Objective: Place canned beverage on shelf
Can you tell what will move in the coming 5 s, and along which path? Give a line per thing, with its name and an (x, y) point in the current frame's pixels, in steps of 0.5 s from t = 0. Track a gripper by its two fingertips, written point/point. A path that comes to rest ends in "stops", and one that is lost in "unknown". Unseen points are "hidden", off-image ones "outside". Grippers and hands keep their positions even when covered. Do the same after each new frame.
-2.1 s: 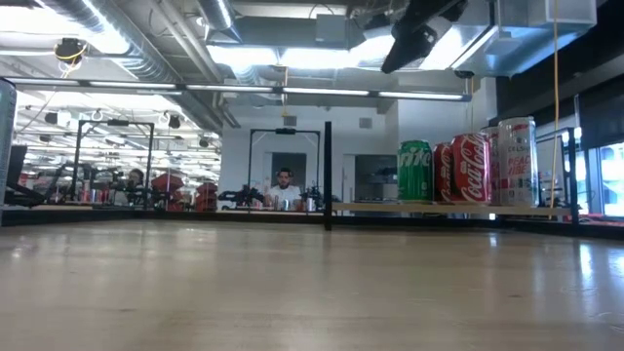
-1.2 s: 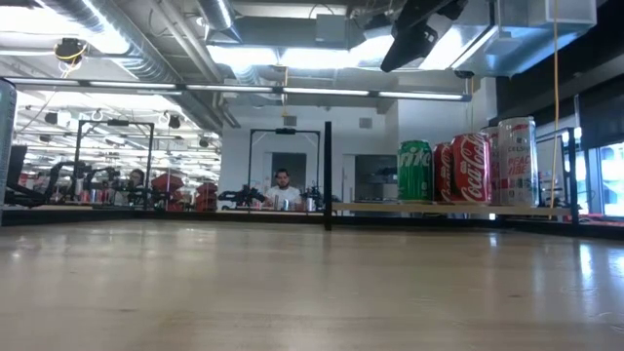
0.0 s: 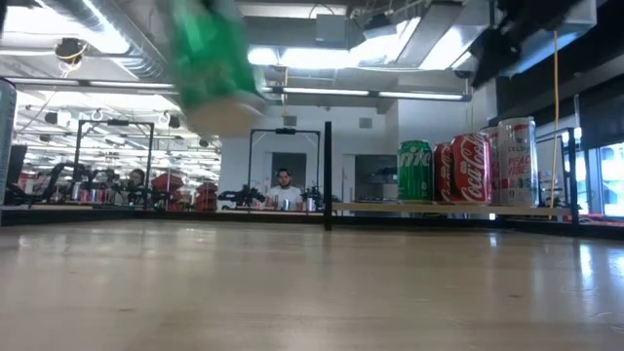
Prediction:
green Sprite can: (215, 64) (293, 135) (336, 167) (351, 174) (351, 174) (356, 170) (382, 151) (408, 132) (428, 159) (433, 168) (433, 169)
robot's left gripper: (206, 52)/(201, 6) (309, 134)/(330, 113) (330, 151)/(366, 125) (294, 8)/outside outside outside outside outside (107, 8)/outside (123, 12)/outside (119, 12)/outside
robot's right gripper: (511, 42)/(474, 84) (537, 77)/(490, 109) (536, 77)/(487, 108) (477, 26)/(443, 75) (349, 46)/(342, 93) (341, 116)/(341, 152) (355, 87)/(355, 114) (395, 89)/(397, 98) (423, 145)/(421, 147) (426, 152)/(424, 153) (430, 103)/(431, 113)

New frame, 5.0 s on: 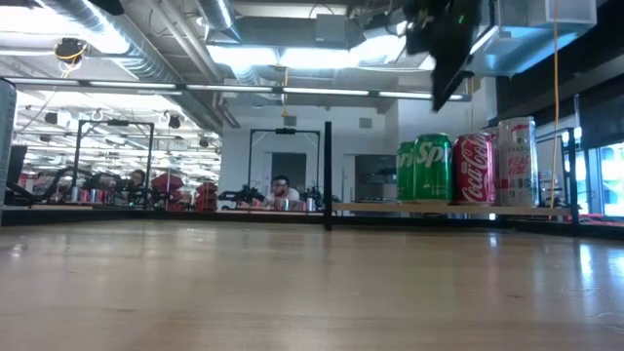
slim white Celsius can: hidden hidden hidden hidden hidden (605, 162) (551, 162) (484, 163) (462, 163) stops
robot's left gripper: (119, 12)/outside (127, 10)/outside stops
robot's right gripper: (430, 103)/(431, 113) (535, 60)/(548, 80) (619, 116)/outside outside outside outside (533, 99)/(524, 113) (453, 96)/(444, 115) (452, 48)/(442, 83) outside/(461, 25) (488, 42)/(485, 78)

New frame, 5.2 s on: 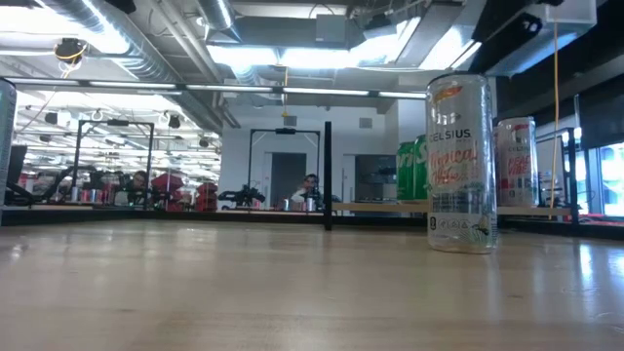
slim white Celsius can: (462, 163) (462, 163) (464, 162) (393, 102) (385, 152) (381, 156) (376, 160) stops
robot's left gripper: (131, 10)/outside (132, 10)/outside (138, 11)/outside (153, 24)/outside (183, 39)/(194, 5) (188, 41)/(201, 9) (188, 41)/(201, 8) (187, 41)/(200, 8) (117, 46)/(103, 1) (69, 39)/(57, 1) outside
robot's right gripper: (476, 45)/(472, 77) (446, 75)/(446, 104) (442, 118)/(443, 131) (382, 67)/(383, 76) (378, 122)/(379, 126) (373, 137)/(373, 140) (370, 142)/(371, 144) (369, 117)/(370, 121) (334, 40)/(333, 57) (316, 1)/(320, 32) outside/(317, 8)

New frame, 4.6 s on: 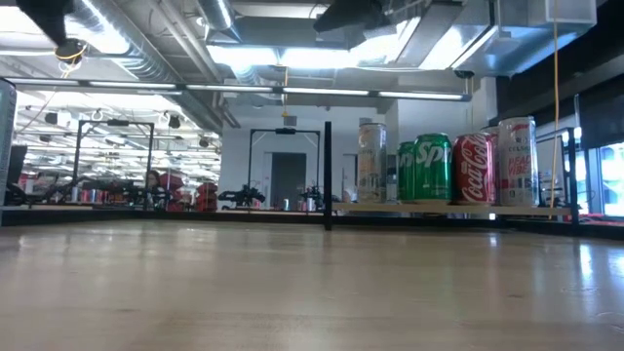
slim white Celsius can: (3, 151) (3, 151) (8, 153) (41, 179) (74, 205) (96, 208) (126, 126) (156, 44) (155, 26) (161, 30) (169, 35)
robot's left gripper: (61, 44)/(51, 9) outside outside outside (33, 169)/(67, 155) (44, 208)/(86, 197) (63, 215)/(67, 213) (137, 71)/(119, 49) (117, 66)/(95, 37) (118, 69)/(103, 37) (126, 66)/(114, 31)
robot's right gripper: outside/(318, 29) outside/(313, 3) outside/(313, 3) outside/(314, 4) outside/(320, 21) (355, 52)/(347, 68) (372, 73)/(358, 93) outside/(274, 11) outside/(227, 4) (203, 41)/(216, 60) (204, 79)/(215, 87)

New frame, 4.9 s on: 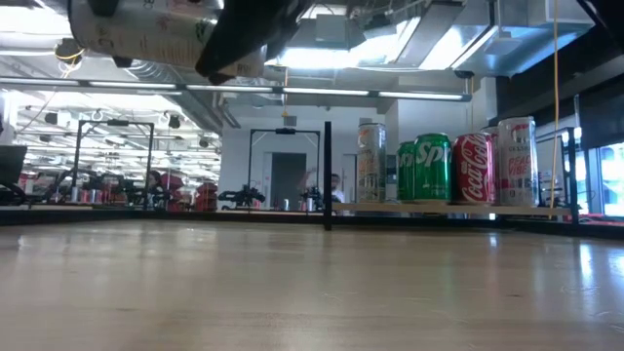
slim white Celsius can: (168, 34) (173, 37) (317, 41) hidden hidden hidden hidden hidden (273, 6) (275, 4) (323, 56)
robot's left gripper: (129, 62)/(117, 26) (132, 71)/(117, 28) outside outside outside outside outside outside outside outside outside
robot's right gripper: (205, 78)/(216, 87) (204, 73)/(213, 81) (342, 63)/(337, 74) (381, 3)/(388, 33) outside outside outside outside outside outside outside

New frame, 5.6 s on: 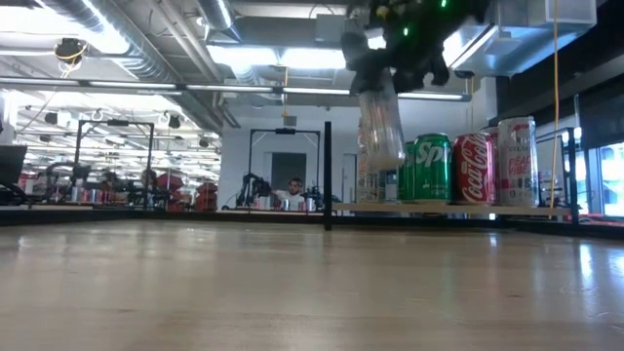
slim white Celsius can: (380, 118) (380, 133) (379, 149) (380, 158) stops
robot's left gripper: outside outside outside outside outside outside (230, 17)/(231, 14) (210, 50)/(209, 47) (173, 69)/(171, 66) (156, 83)/(154, 80) (155, 82)/(153, 79)
robot's right gripper: (355, 88)/(376, 92) (363, 113)/(382, 117) (358, 127)/(378, 131) (357, 129)/(384, 132) (354, 53)/(376, 68) outside (470, 5)/(468, 14) (495, 38)/(491, 47) (498, 55)/(493, 63) (492, 93)/(488, 100) (492, 94)/(488, 101)

